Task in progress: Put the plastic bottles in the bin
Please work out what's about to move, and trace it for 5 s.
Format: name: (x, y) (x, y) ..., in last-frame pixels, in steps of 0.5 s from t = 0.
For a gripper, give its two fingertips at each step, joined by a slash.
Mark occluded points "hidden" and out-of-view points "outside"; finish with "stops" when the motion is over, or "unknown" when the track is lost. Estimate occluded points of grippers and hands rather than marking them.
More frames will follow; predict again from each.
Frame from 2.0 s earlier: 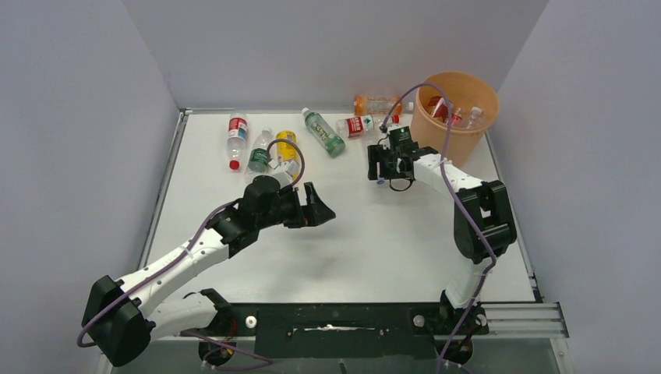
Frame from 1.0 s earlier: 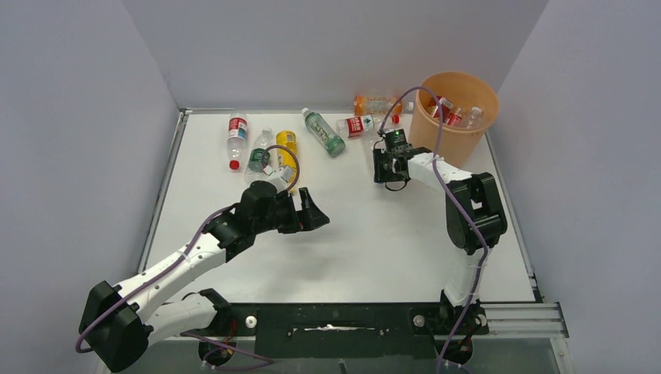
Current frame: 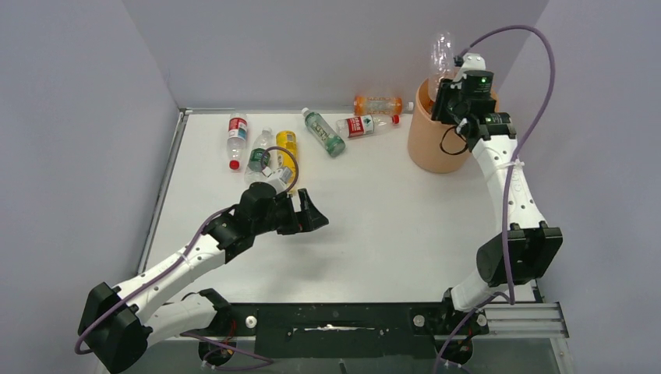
clear unlabelled bottle: (441, 71) (462, 68) (446, 108) stops
yellow bottle: (288, 159) (288, 159) (288, 159) (288, 159) (288, 159) (288, 159) (294, 162) (308, 170) (331, 184) (336, 192) (338, 199)
robot's left gripper: (305, 223)/(327, 220) (303, 223)/(325, 220) (292, 214)/(317, 210) (275, 185)/(302, 180) (275, 178)/(301, 175) (280, 180)/(300, 178) (288, 182)/(298, 181) (304, 193)/(314, 193) (326, 213)/(334, 215) (334, 221)/(342, 224) (336, 225)/(344, 228)
robot's right gripper: (434, 109)/(444, 110) (455, 102)/(466, 104) (445, 101)/(473, 107) (406, 133)/(436, 134) (384, 186)/(411, 185) (381, 207)/(407, 206) (380, 207)/(406, 204) (375, 206)/(399, 203) (355, 191)/(374, 191) (349, 181)/(362, 182) (346, 178)/(359, 179)

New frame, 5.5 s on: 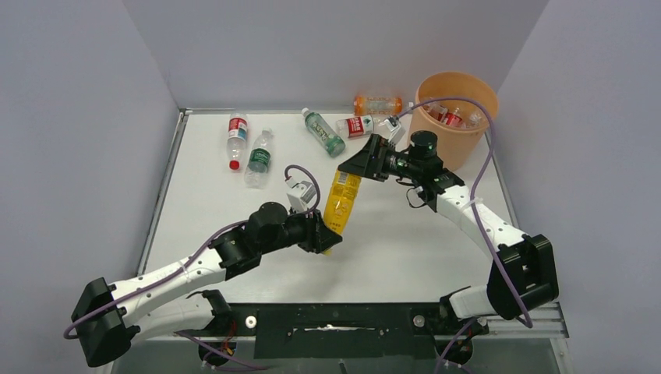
yellow bottle: (340, 206) (346, 204) (353, 201) (361, 197) (403, 150) (440, 109) (464, 88) (478, 84) (478, 90) (462, 103) (455, 101)
robot's left gripper: (333, 232)/(341, 236) (331, 235)/(340, 240) (329, 236)/(338, 240) (323, 219)/(345, 228) (312, 219)/(337, 228) (307, 219)/(332, 228) (303, 225)/(327, 234) stops
robot's right gripper: (339, 167)/(352, 171) (331, 174)/(345, 177) (331, 176)/(343, 178) (357, 162)/(368, 164) (411, 109)/(426, 113) (461, 72)/(476, 80) (489, 52)/(506, 62) (506, 50)/(525, 63) (508, 60)/(527, 73) (477, 59)/(508, 71) (462, 73)/(498, 82)

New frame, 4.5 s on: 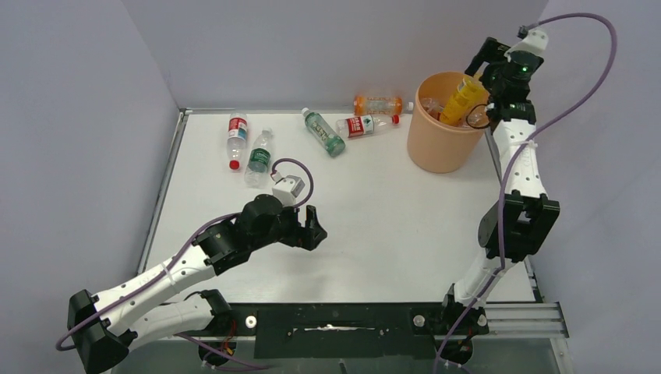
robot's left gripper: (301, 224)/(326, 233) (302, 225)/(327, 233) (304, 215)/(330, 221) (298, 208)/(326, 208) (276, 178)/(304, 174) (247, 166)/(275, 162) (241, 162)/(268, 161) (238, 165)/(264, 164) (247, 173)/(273, 173) (256, 174)/(273, 175) (271, 179)/(288, 180)
robot's right gripper: (474, 59)/(505, 70) (463, 73)/(499, 82) (392, 158)/(421, 159) (366, 204)/(390, 200) (365, 215)/(388, 208) (365, 225)/(387, 218) (365, 227)/(388, 222) (367, 229)/(391, 226) stops

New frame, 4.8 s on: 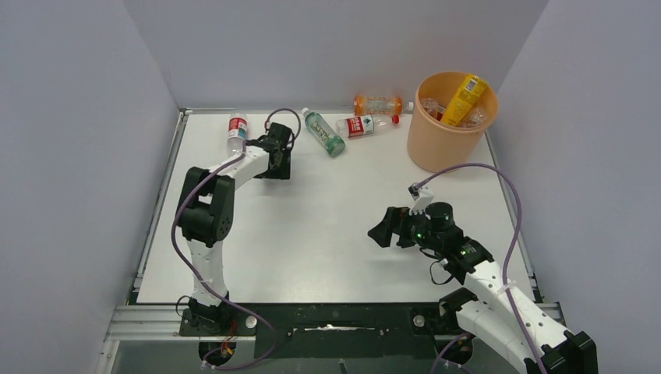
clear bottle with dark green label: hidden hidden (309, 189) (317, 192) (321, 187) (331, 193) (344, 199) (355, 205) (363, 208) (370, 211) (382, 188)
robot's left gripper: (263, 177)/(280, 178) (289, 189)/(307, 191) (299, 210)/(316, 212) (303, 214)/(320, 216) (306, 215)/(323, 217) (312, 222)/(329, 224) (329, 226)/(345, 231) (335, 230)/(350, 235) (345, 234)/(361, 241) (349, 234)/(365, 242) (344, 230)/(367, 241)
robot's right gripper: (369, 232)/(392, 229) (368, 234)/(391, 232) (366, 237)/(389, 235) (361, 228)/(384, 228) (359, 225)/(380, 225) (355, 214)/(374, 216) (356, 191)/(368, 197) (353, 188)/(363, 194) (352, 198)/(361, 204) (355, 200)/(363, 204) (359, 195)/(367, 198)

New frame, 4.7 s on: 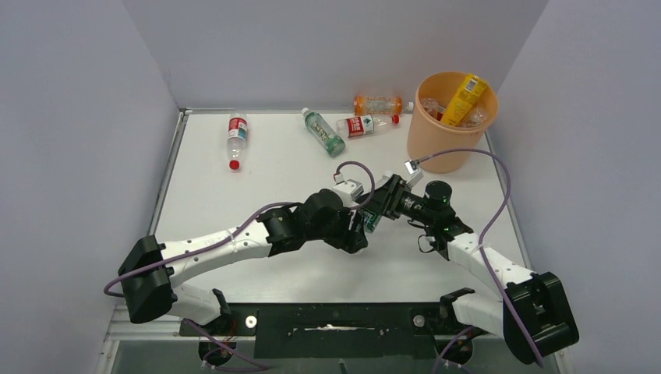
clear bottle with dark green label: (372, 212) (387, 176) (405, 147) (426, 131) (448, 114) (460, 106) stops
robot's left gripper: (350, 234)/(365, 242) (340, 227)/(364, 238) (327, 219)/(352, 229) (319, 224)/(345, 233) (317, 224)/(343, 233) (316, 224)/(343, 233) (317, 224)/(343, 234) (316, 219)/(344, 227) (313, 214)/(340, 221) (296, 202)/(323, 205) (244, 157)/(271, 152)
robot's right gripper: (356, 200)/(364, 204) (363, 186)/(371, 188) (415, 107)/(427, 112) (479, 67)/(493, 76) (476, 73)/(496, 86) (475, 73)/(502, 86) (401, 152)/(424, 155) (356, 216)/(377, 215) (355, 220)/(375, 219) stops

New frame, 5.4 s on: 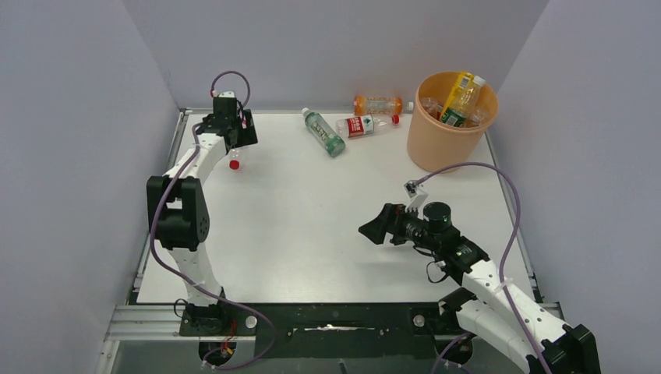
red-capped bottle with red and blue label: (237, 139) (237, 139) (250, 140) (267, 141) (283, 141) (315, 165) (329, 178) (335, 186) (338, 191) (340, 197) (346, 201)
robot's left gripper: (224, 144)/(250, 140) (218, 143)/(243, 140) (227, 146)/(241, 144) (231, 148)/(243, 145) (265, 145)/(278, 144) (306, 175)/(318, 176) (311, 185)/(323, 186) (320, 194)/(331, 196) (319, 196)/(330, 199) (326, 204)/(336, 207) (332, 207)/(341, 210)
robot's right gripper: (360, 228)/(380, 226) (361, 232)/(382, 230) (361, 233)/(382, 231) (362, 234)/(383, 233) (361, 238)/(382, 237) (360, 239)/(380, 239) (356, 239)/(377, 241) (354, 240)/(374, 242) (348, 212)/(368, 212) (358, 176)/(377, 179) (353, 174)/(369, 177)

